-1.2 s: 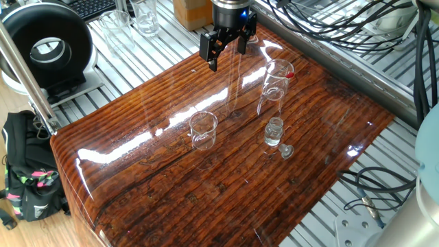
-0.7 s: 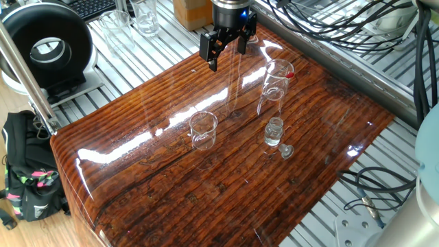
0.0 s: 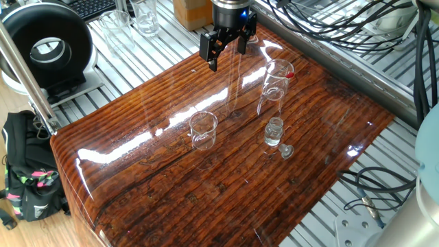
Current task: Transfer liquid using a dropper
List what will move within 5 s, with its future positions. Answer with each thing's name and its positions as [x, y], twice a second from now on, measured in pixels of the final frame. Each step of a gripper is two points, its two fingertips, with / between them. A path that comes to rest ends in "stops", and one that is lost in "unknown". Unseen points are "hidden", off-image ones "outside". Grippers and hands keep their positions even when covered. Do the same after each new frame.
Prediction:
gripper: [213, 70]/[239, 56] [213, 70]/[239, 56] [214, 70]/[239, 56] [213, 70]/[239, 56] [213, 70]/[239, 56] [213, 70]/[239, 56] [226, 67]/[227, 67] [213, 63]/[214, 62] [223, 61]/[224, 61] [237, 63]/[238, 63] [252, 64]/[252, 64]

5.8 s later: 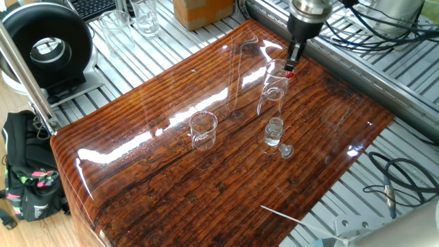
gripper: [286, 72]/[286, 70] [285, 76]/[288, 70] [284, 74]/[287, 65] [285, 75]/[288, 65] [286, 78]/[288, 68] [287, 81]/[290, 71] stops

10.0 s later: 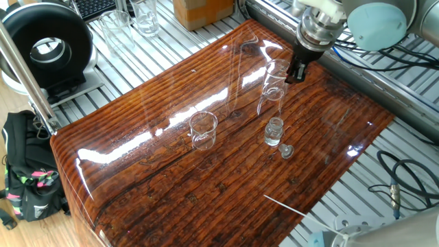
glass dropper with red bulb: [281, 82] [281, 82] [281, 82] [281, 82] [282, 82] [282, 82] [282, 82] [282, 82] [289, 73] [296, 64] [301, 58]
gripper: [287, 85]/[288, 75] [287, 84]/[289, 76] [288, 83]/[289, 77] [289, 81]/[289, 80] [289, 79]/[289, 78] [287, 73]/[287, 73] [289, 66]/[289, 66] [295, 61]/[295, 61] [303, 61]/[303, 61] [306, 53]/[305, 52] [307, 54]/[307, 54]

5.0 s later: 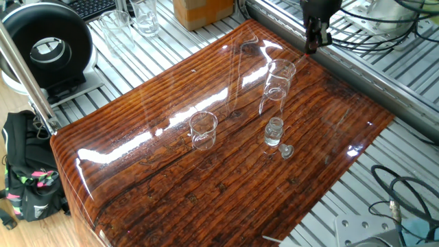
glass dropper with red bulb: [301, 58] [301, 58] [301, 58] [287, 98] [280, 99] [280, 98] [281, 94] [282, 93] [282, 94] [283, 99] [283, 99]
gripper: [307, 54]/[307, 54] [296, 66]/[296, 66] [290, 85]/[290, 84] [292, 88]/[292, 88] [284, 89]/[284, 88] [279, 88]/[279, 88] [283, 85]/[283, 84] [284, 83]/[284, 83] [285, 85]/[285, 85] [285, 89]/[285, 88] [285, 90]/[285, 90]

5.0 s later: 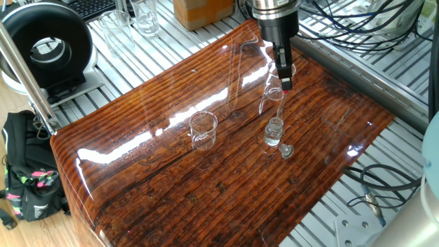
glass dropper with red bulb: [283, 99] [283, 102] [283, 102] [281, 105] [281, 107] [281, 108] [281, 108] [279, 111] [277, 117] stops
gripper: [285, 89]/[285, 88] [285, 90]/[285, 90] [285, 91]/[285, 91] [284, 93]/[284, 93] [283, 97]/[283, 96] [282, 99]/[282, 99] [280, 101]/[280, 100] [280, 102]/[280, 102] [279, 104]/[279, 104] [278, 107]/[278, 106] [278, 108]/[278, 108]

